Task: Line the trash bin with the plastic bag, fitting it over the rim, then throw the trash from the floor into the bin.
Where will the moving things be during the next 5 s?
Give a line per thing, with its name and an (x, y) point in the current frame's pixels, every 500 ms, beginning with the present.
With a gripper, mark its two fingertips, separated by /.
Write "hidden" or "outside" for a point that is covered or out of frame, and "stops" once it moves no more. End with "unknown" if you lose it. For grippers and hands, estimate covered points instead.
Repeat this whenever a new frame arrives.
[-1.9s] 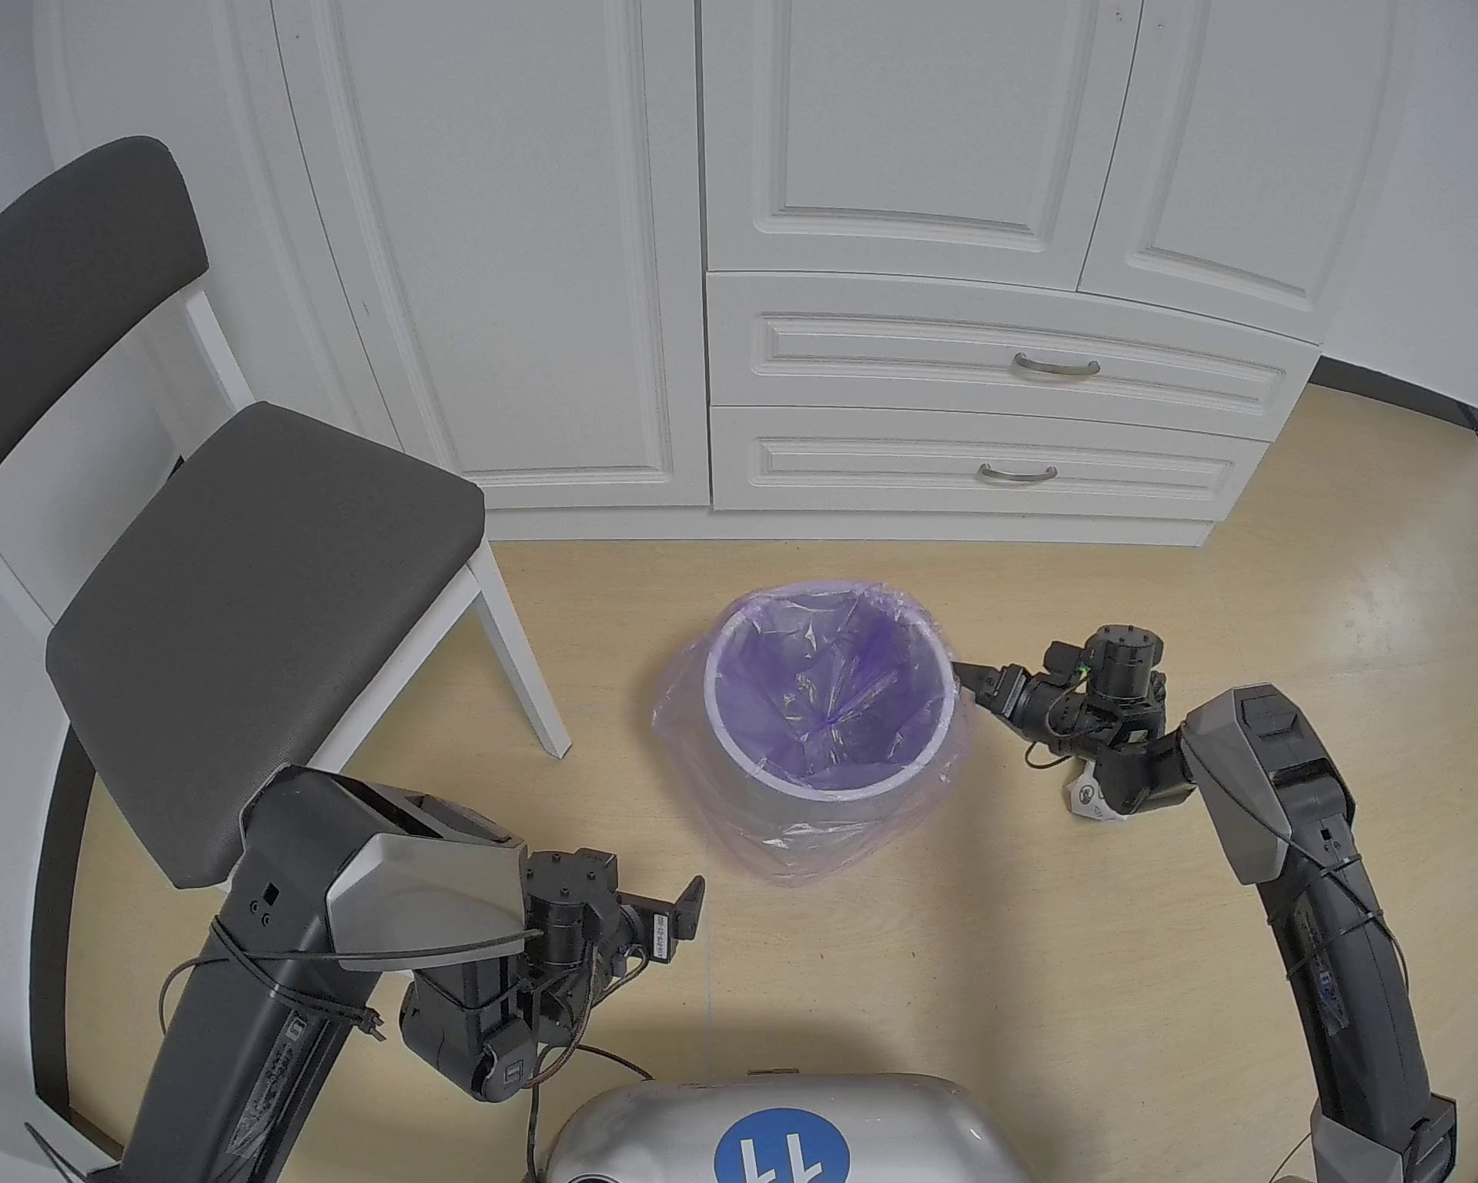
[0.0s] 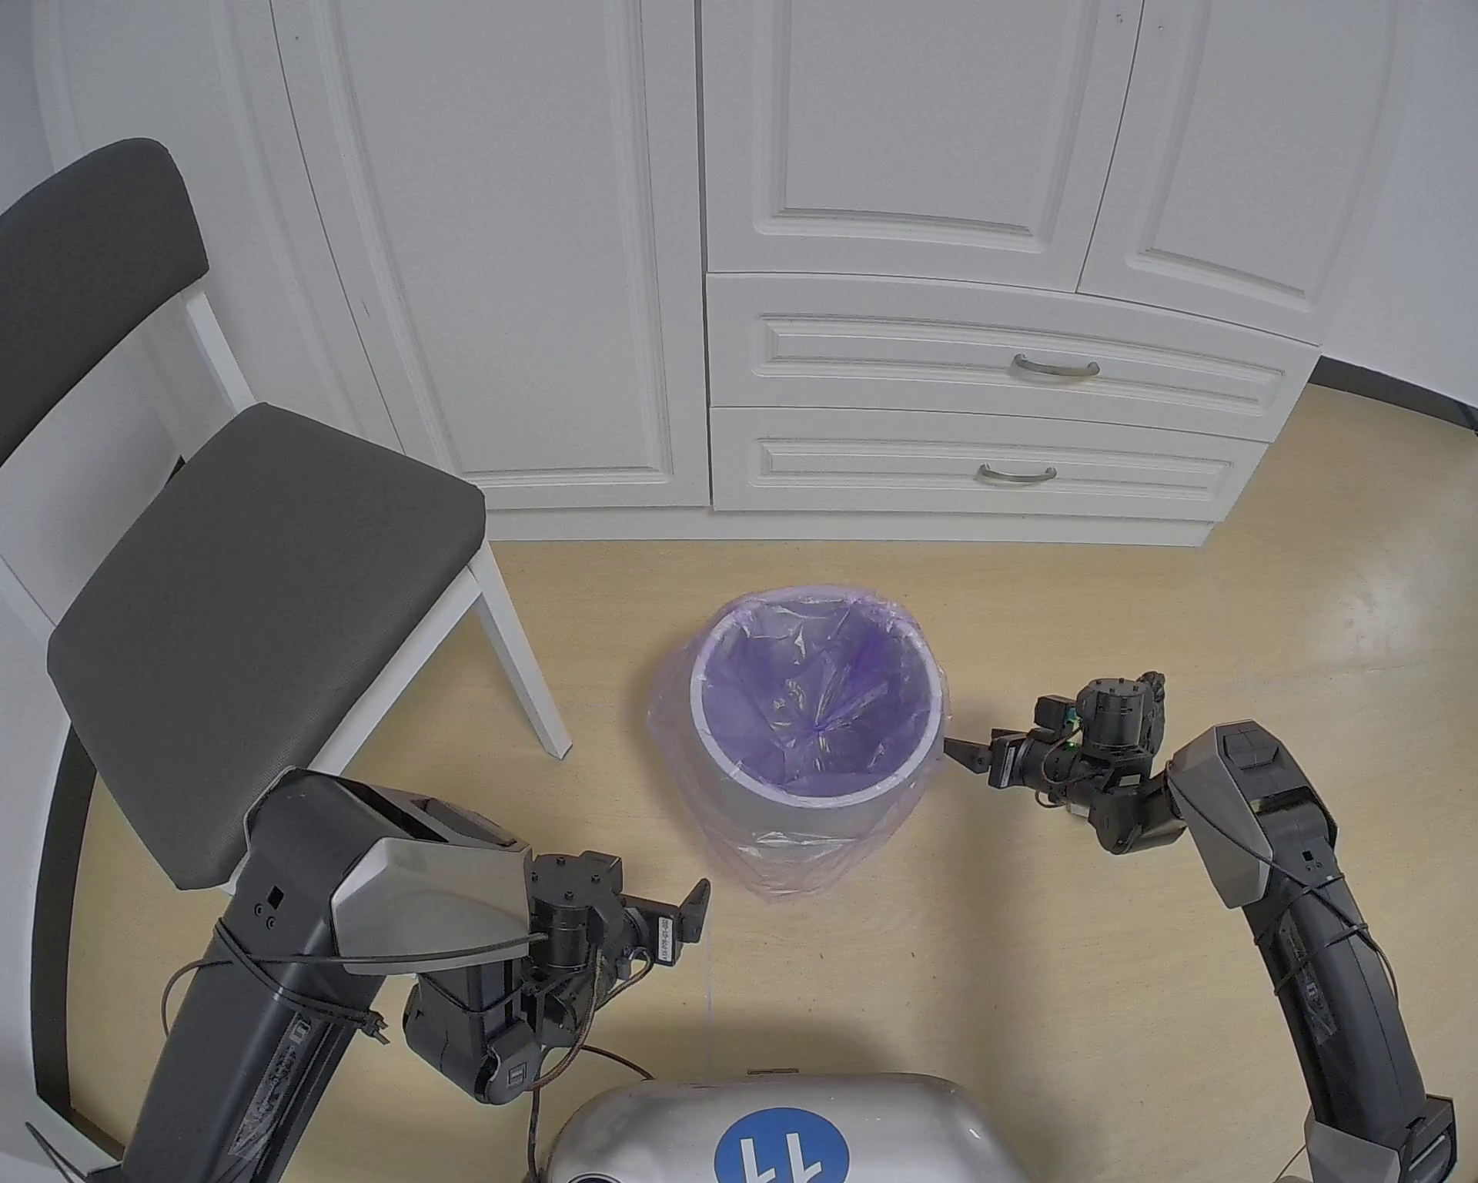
robot's right gripper: (942, 741)/(994, 733) (933, 779)/(984, 771) (942, 766)/(998, 745) (960, 706)/(1011, 710) (982, 709)/(1028, 706) (945, 682)/(985, 686) (929, 765)/(981, 757) (952, 722)/(1008, 710) (1020, 629)/(1081, 619) (1120, 611)/(1195, 611) (1111, 668)/(1173, 670)

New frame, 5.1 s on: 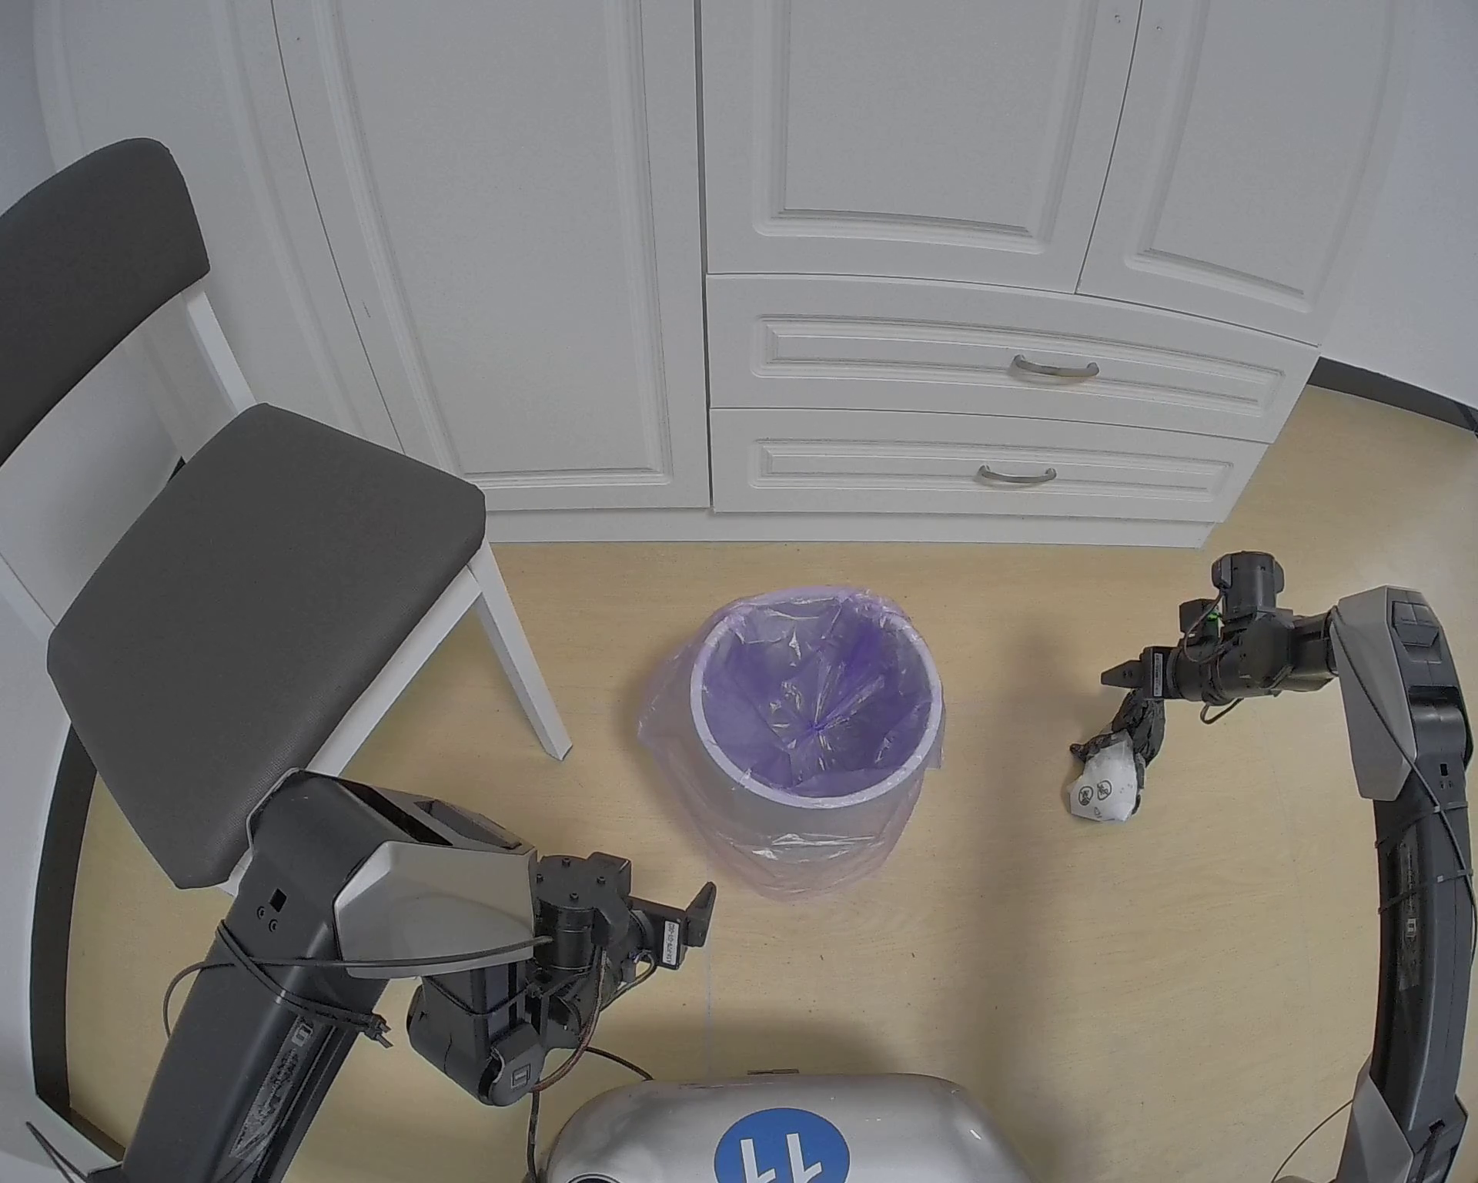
purple plastic bag: (794, 737) (794, 737) (794, 737) (794, 737) (794, 737) (794, 737) (794, 737) (794, 737) (795, 744) (798, 782) (800, 819)
crumpled black and white trash: (1115, 756) (1115, 756) (1115, 756) (1114, 732) (1112, 708) (1108, 684) (1091, 662) (1079, 649) (1078, 655) (1086, 682) (1094, 710)
robot's left gripper: (606, 863)/(708, 889) (608, 857)/(710, 883) (608, 858)/(710, 884) (607, 859)/(710, 884) (608, 859)/(711, 885) (609, 858)/(711, 884) (608, 857)/(710, 883) (610, 859)/(712, 887) (597, 857)/(701, 886) (575, 800)/(693, 850) (550, 689)/(694, 745)
robot's right gripper: (1109, 678)/(1171, 680) (1115, 679)/(1176, 675) (1114, 696)/(1175, 686) (1110, 719)/(1170, 707) (1143, 705)/(1146, 704) (1164, 676)/(1168, 675) (1163, 664)/(1166, 663) (1109, 644)/(1149, 634) (1089, 659)/(1153, 645) (1099, 666)/(1163, 654) (1105, 675)/(1169, 672)

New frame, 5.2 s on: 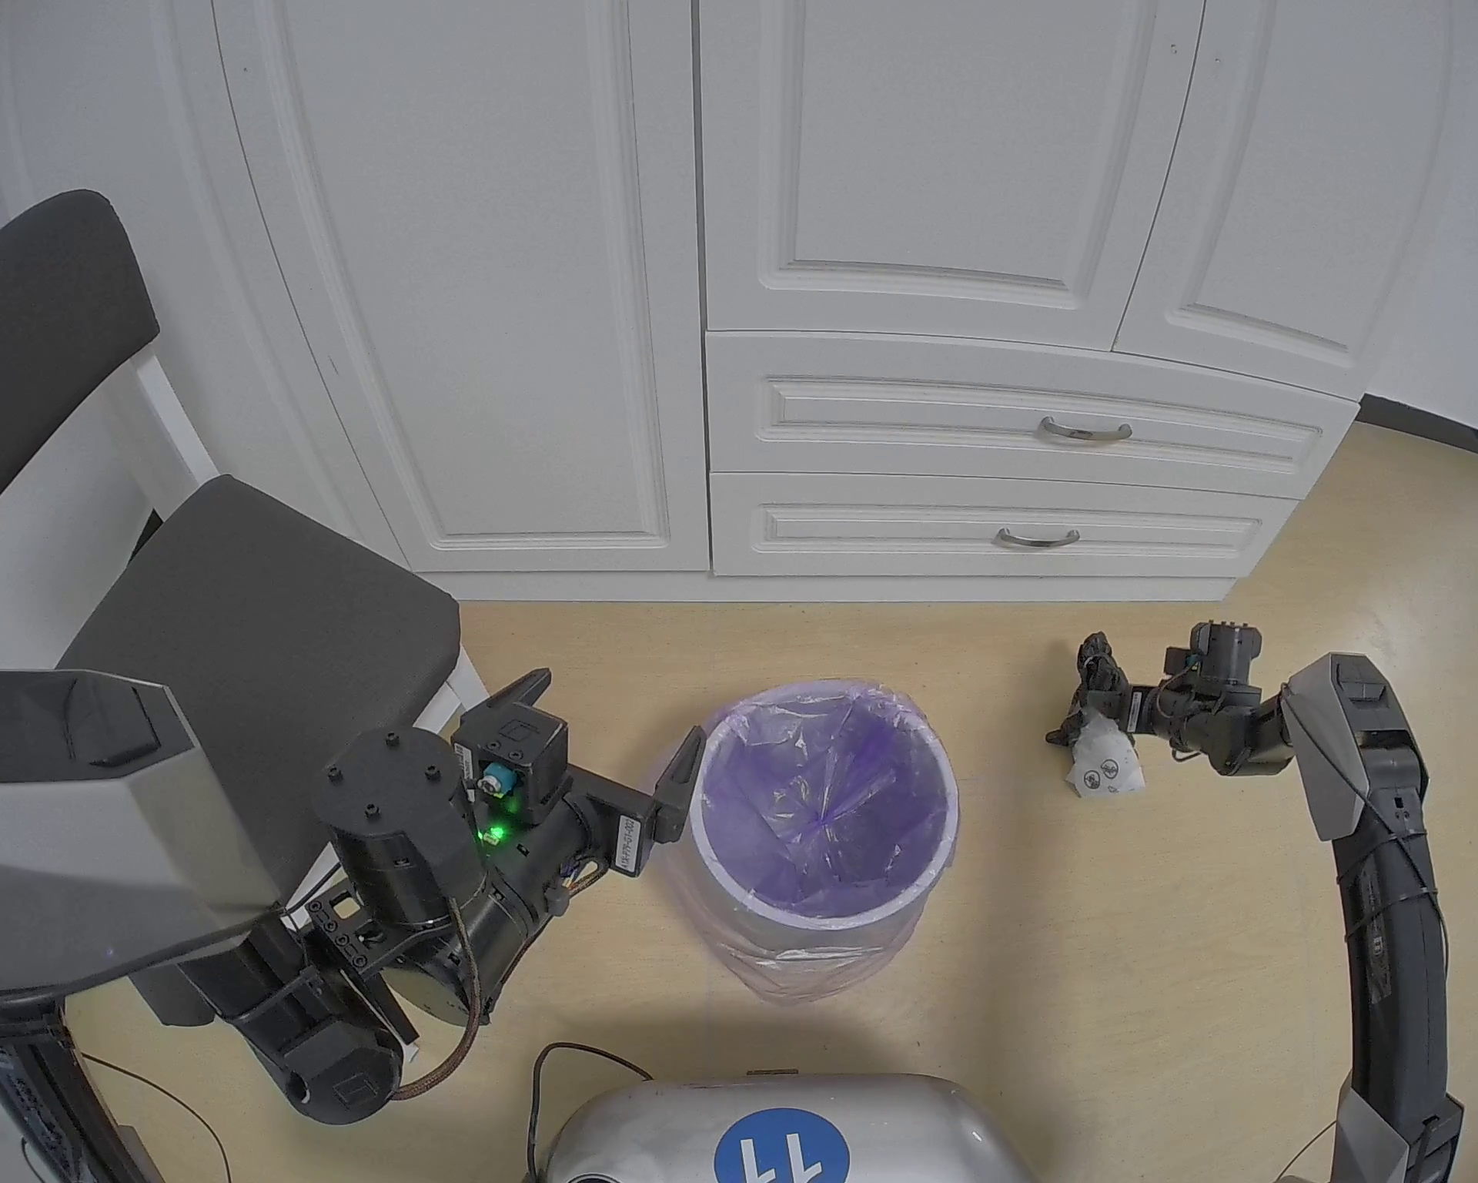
crumpled black and white trash: (1097, 721) (1093, 726) (1090, 719) (1090, 663) (1060, 583) (1009, 489) (946, 499) (862, 666) (816, 742) (798, 738) (794, 741)
robot's left gripper: (548, 682)/(694, 738) (550, 682)/(696, 738) (553, 682)/(700, 740) (556, 681)/(704, 740) (543, 646)/(700, 711) (478, 580)/(651, 665) (409, 541)/(590, 638) (409, 553)/(588, 654) (415, 565)/(592, 668) (420, 571)/(596, 674) (432, 581)/(606, 686)
robot's right gripper: (1096, 696)/(1158, 700) (1073, 735)/(1132, 738) (1103, 755)/(1106, 755) (1105, 705)/(1108, 705) (1127, 594)/(1130, 593) (1107, 450)/(1111, 448) (957, 588)/(962, 585) (872, 753)/(877, 749) (850, 794)/(855, 790) (820, 775)/(824, 772) (822, 785)/(827, 782)

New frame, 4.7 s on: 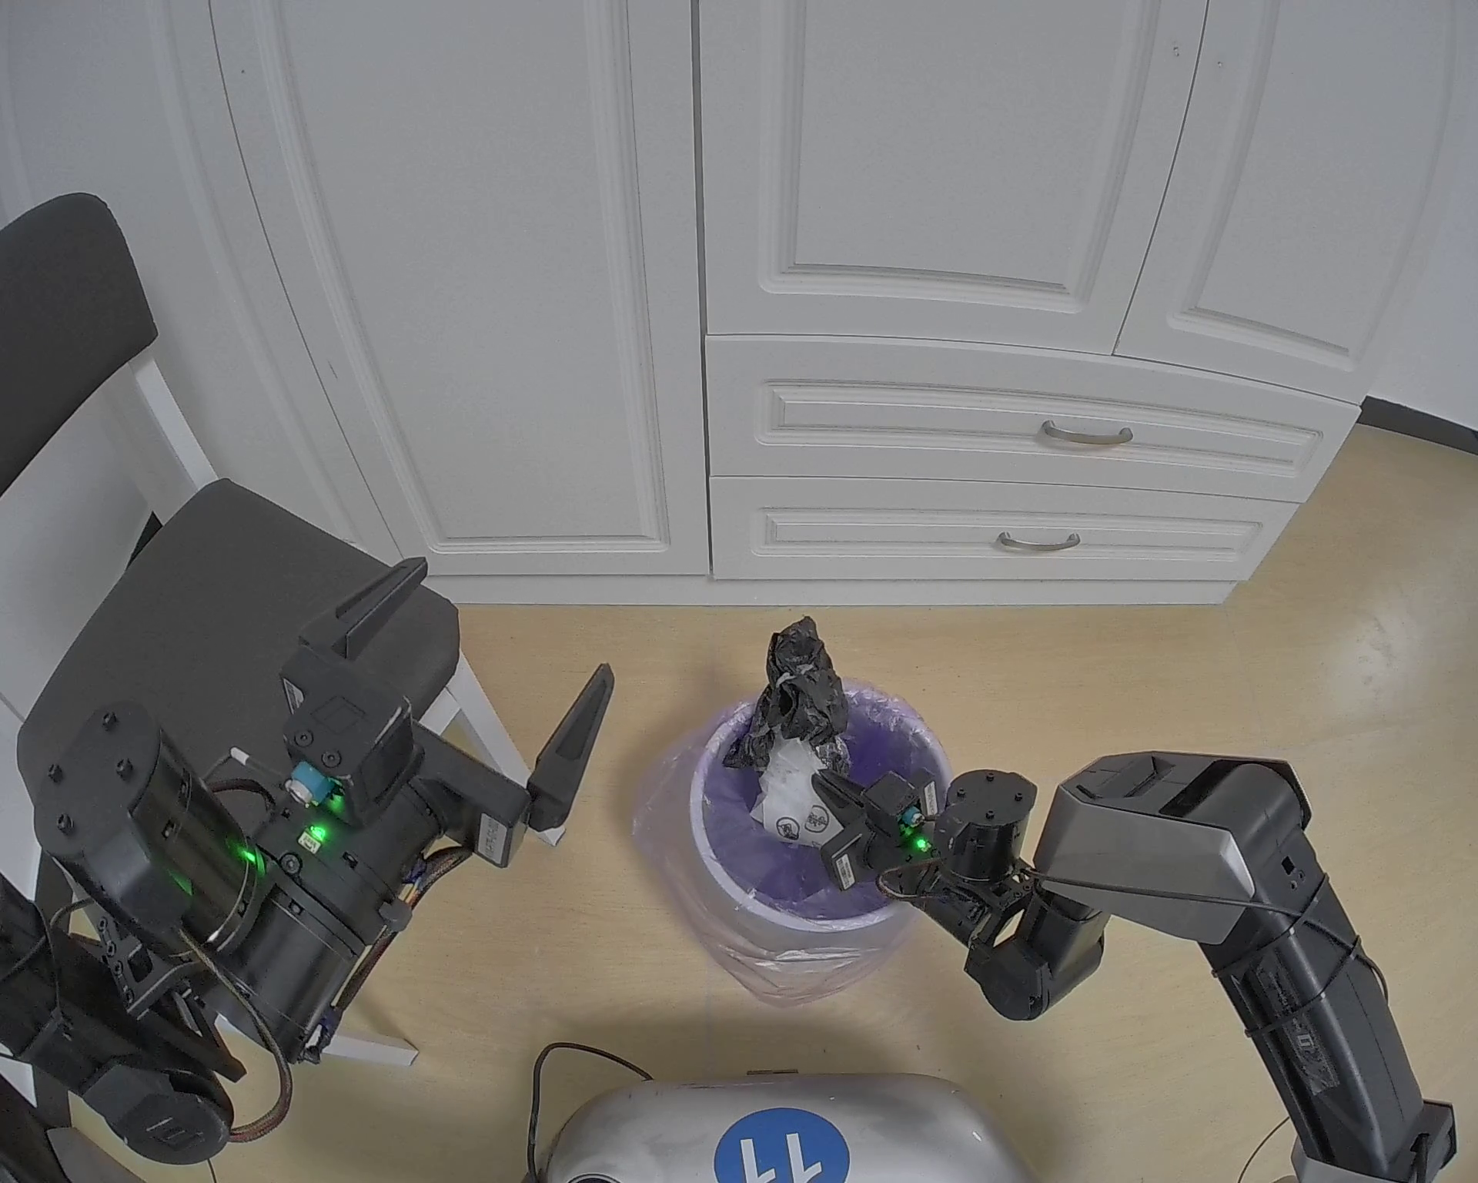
crumpled black and white trash: (792, 735) (796, 745) (800, 768) (804, 827) stops
robot's left gripper: (423, 574)/(599, 678) (434, 584)/(608, 690) (433, 585)/(607, 691) (434, 587)/(608, 694) (424, 580)/(600, 686) (372, 558)/(544, 653) (157, 398)/(310, 404) (12, 378)/(138, 354) outside outside outside
robot's right gripper: (817, 779)/(822, 776) (826, 787)/(830, 784) (821, 815)/(838, 800) (790, 837)/(871, 768) (815, 800)/(901, 727) (973, 657)/(1071, 591) (1136, 483)/(1242, 445) (1294, 345)/(1378, 381) outside outside outside

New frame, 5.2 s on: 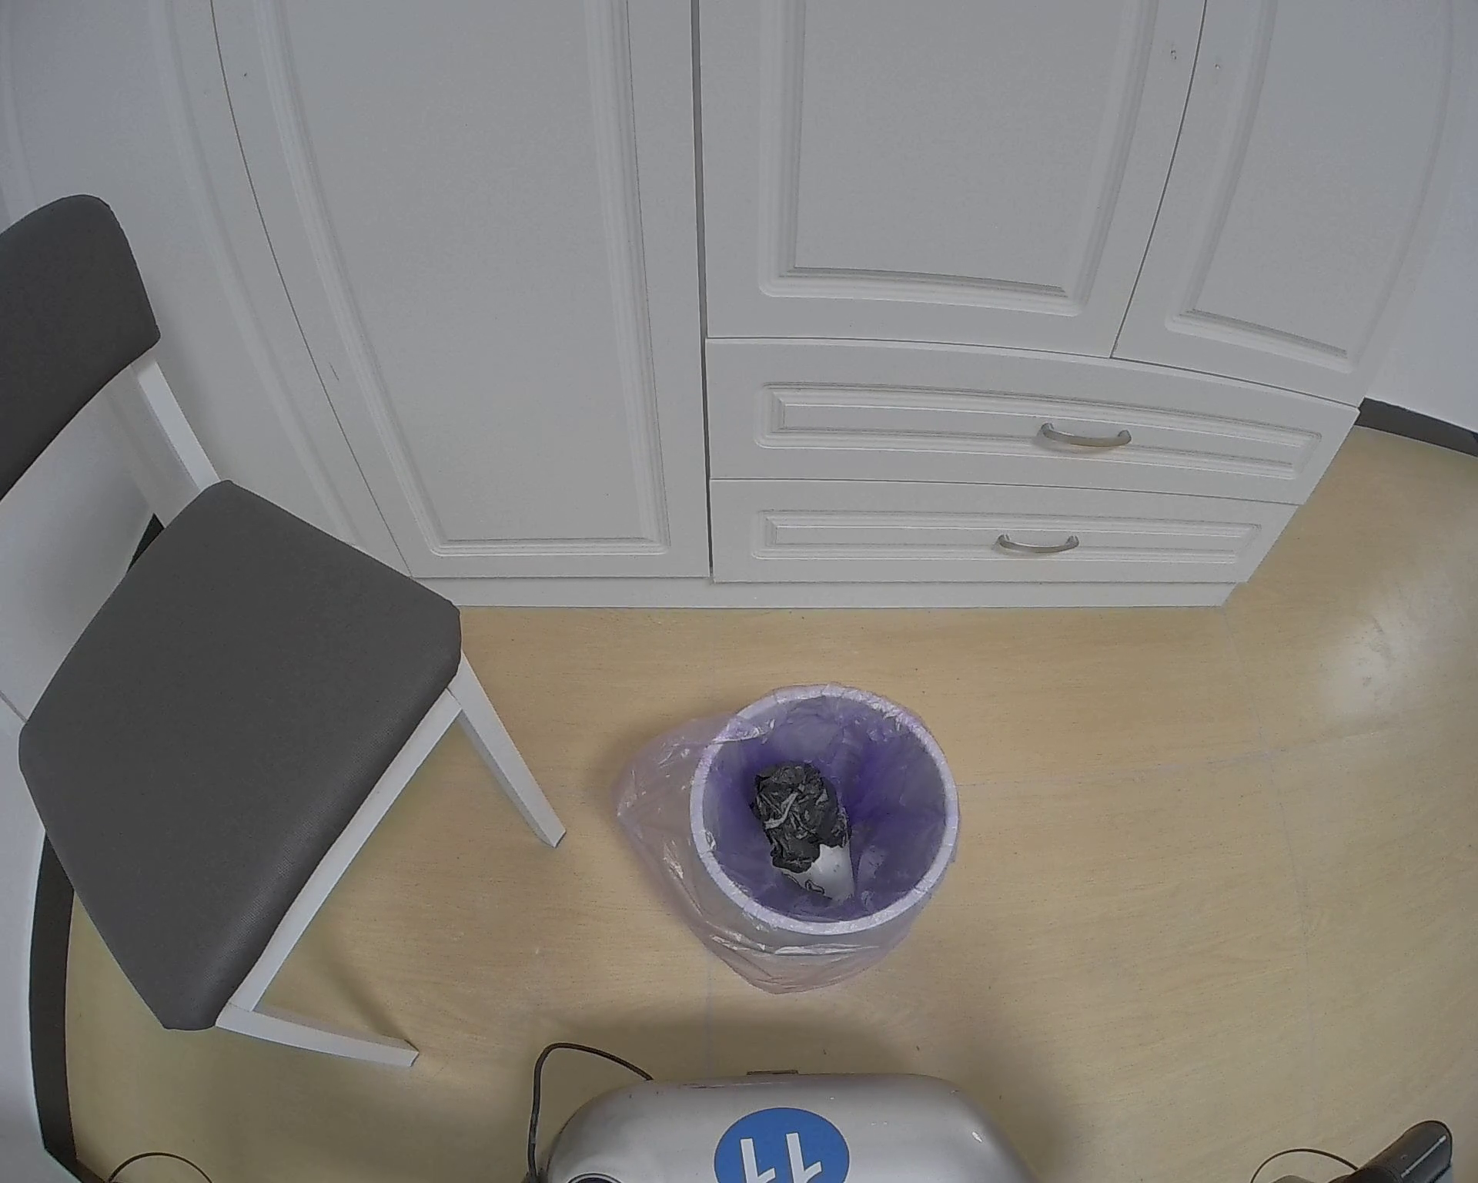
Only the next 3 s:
robot's left gripper: outside outside (29, 978)/(128, 1014) (30, 979)/(131, 1016) (71, 1000)/(180, 1057) stops
robot's right gripper: outside outside outside (1428, 963)/outside (1430, 957)/outside (1391, 990)/(1465, 944) (1373, 1009)/(1452, 956)

